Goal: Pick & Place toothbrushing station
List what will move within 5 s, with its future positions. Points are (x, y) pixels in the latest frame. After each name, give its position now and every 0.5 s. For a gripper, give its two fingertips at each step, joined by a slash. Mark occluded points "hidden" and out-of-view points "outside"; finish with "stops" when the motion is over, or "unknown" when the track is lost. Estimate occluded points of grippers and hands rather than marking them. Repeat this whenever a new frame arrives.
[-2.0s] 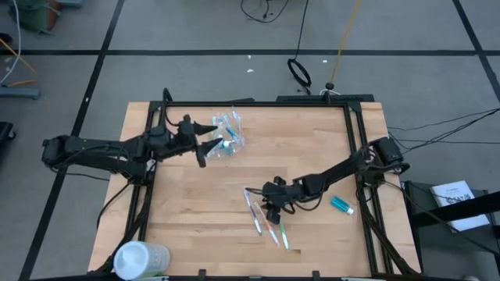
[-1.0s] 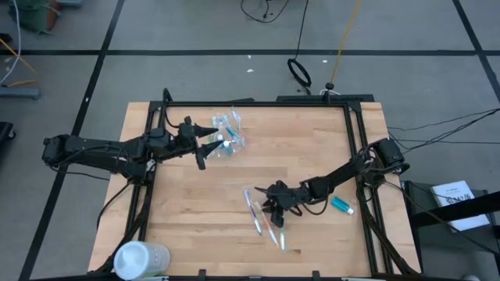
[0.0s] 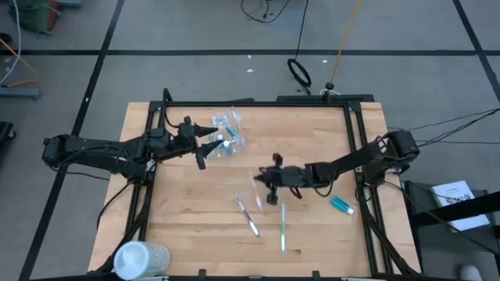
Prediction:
orange and white toothbrush: (256, 191) (246, 137) (237, 125) (235, 123) (236, 126) stops
robot's left gripper: (219, 129)/(223, 140) (218, 128)/(223, 139) (218, 125)/(222, 138) (218, 125)/(222, 137) (217, 122)/(222, 135) (217, 123)/(222, 134) (218, 126)/(223, 136) (224, 141)/(227, 150) (252, 168)/(257, 178) (238, 209)/(248, 212) (235, 201)/(245, 202)
robot's right gripper: (254, 180)/(254, 180) (251, 128)/(251, 128) (239, 117)/(239, 117) (236, 113)/(236, 113) (236, 118)/(236, 118) (236, 130)/(236, 130) (238, 131)/(239, 127) (260, 137)/(261, 132) (287, 126)/(289, 121) (300, 119)/(304, 114) (299, 121)/(302, 116)

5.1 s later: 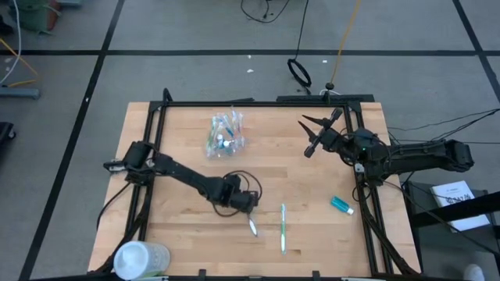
purple and white toothbrush: (249, 215) (241, 197) (232, 176) (222, 153) (217, 138) (217, 138) (218, 137) (217, 136) (215, 137) (217, 147) (229, 173)
robot's left gripper: (234, 197)/(243, 197) (240, 189)/(240, 189) (221, 137)/(221, 137) (209, 115)/(210, 115) (209, 128)/(211, 129) (208, 131)/(210, 132) (208, 133)/(211, 134) (204, 132)/(209, 135) (197, 131)/(206, 136) (198, 130)/(206, 134) (194, 121)/(201, 124)
robot's right gripper: (299, 121)/(302, 116) (299, 121)/(302, 116) (299, 120)/(302, 116) (298, 121)/(301, 117) (296, 126)/(298, 122) (293, 135)/(296, 130) (288, 149)/(290, 142) (283, 151)/(286, 143) (291, 174)/(292, 165) (332, 189)/(336, 181) (339, 186)/(344, 179)

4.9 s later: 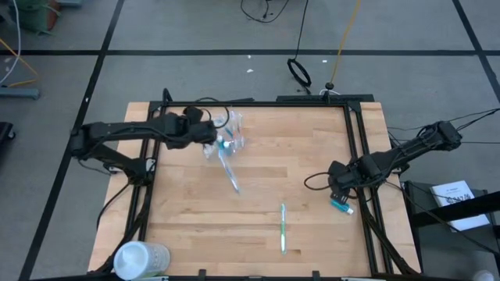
purple and white toothbrush: (228, 171) (232, 183) (232, 183) (232, 183) (230, 182) (224, 183) (214, 140) (210, 139) (210, 139) (210, 138) (206, 140)
robot's left gripper: (194, 121)/(201, 124) (218, 143)/(223, 147) (221, 172)/(227, 174) (222, 175)/(228, 175) (221, 173)/(227, 173) (225, 171)/(226, 172) (214, 134)/(215, 135) (206, 125)/(207, 125) (211, 135)/(212, 136) (211, 138)/(213, 139) (208, 139)/(218, 143)
robot's right gripper: (340, 186)/(344, 179) (339, 190)/(343, 183) (327, 190)/(331, 183) (323, 192)/(325, 185) (324, 192)/(326, 184) (324, 192)/(326, 184) (315, 193)/(316, 184) (306, 195)/(306, 187) stops

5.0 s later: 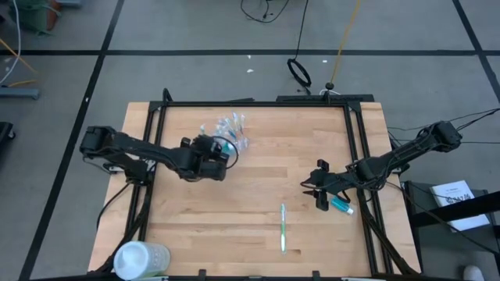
purple and white toothbrush: (206, 140) (215, 138) (216, 137) stops
small teal mouthwash bottle: (341, 205) (342, 205) (342, 205) (341, 207) (337, 207) (320, 199) (299, 190) (277, 182) (254, 173) stops
robot's left gripper: (208, 139)/(218, 143) (208, 140)/(216, 144) (215, 140)/(222, 144) (224, 131)/(231, 136) (223, 127)/(230, 132) (223, 127)/(230, 132) (226, 123)/(232, 129) (222, 124)/(227, 131) (237, 149)/(241, 154) (249, 162)/(254, 166) (249, 160)/(254, 164)
robot's right gripper: (303, 192)/(304, 184) (311, 201)/(311, 193) (348, 207)/(350, 201) (350, 215)/(352, 210) (345, 212)/(347, 208) (328, 206)/(329, 202) (296, 179)/(296, 174) (265, 163)/(265, 159) (253, 159)/(251, 158) stops

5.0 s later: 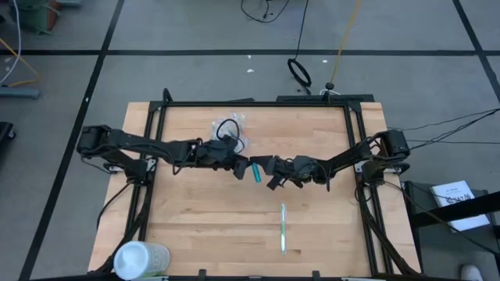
small teal mouthwash bottle: (256, 172) (258, 159) (260, 154) (261, 155) (260, 155) (257, 155) (255, 155) hidden hidden hidden hidden
robot's left gripper: (249, 160)/(254, 164) (249, 156)/(254, 160) (250, 151)/(254, 154) (256, 149)/(262, 153) (261, 148)/(266, 152) (262, 149)/(265, 151) (263, 149)/(265, 151) (260, 140)/(262, 142) (240, 131)/(242, 135) (236, 141)/(239, 143) (231, 134)/(235, 136)
robot's right gripper: (251, 158)/(250, 158) (257, 145)/(256, 144) (262, 142)/(260, 141) (262, 142)/(260, 142) (261, 143)/(259, 143) (260, 143)/(258, 142) (260, 143)/(258, 141) (267, 135)/(266, 133) (271, 131)/(271, 128) (271, 133)/(271, 130) (268, 135)/(267, 133)

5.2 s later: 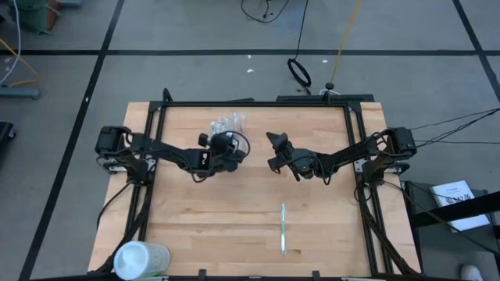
green and white toothbrush: (283, 228) (283, 228) (283, 228) (283, 228) (283, 228) (283, 228) (283, 228) (282, 228) (280, 223) (272, 200) (263, 176)
robot's left gripper: (229, 133)/(233, 135) (232, 134)/(236, 136) (232, 132)/(239, 136) (234, 129)/(239, 133) (236, 132)/(239, 135) (233, 132)/(234, 134) (235, 141)/(236, 143) (236, 142)/(237, 144) (236, 141)/(237, 144) (235, 141)/(236, 144) (227, 136)/(228, 138)
robot's right gripper: (268, 135)/(267, 133) (268, 135)/(267, 133) (268, 135)/(267, 133) (268, 135)/(267, 133) (263, 141)/(263, 138) (253, 167)/(253, 163) (267, 200)/(267, 192) (283, 212)/(287, 208) (277, 214)/(281, 210) (277, 206)/(277, 206) (266, 172)/(266, 172)

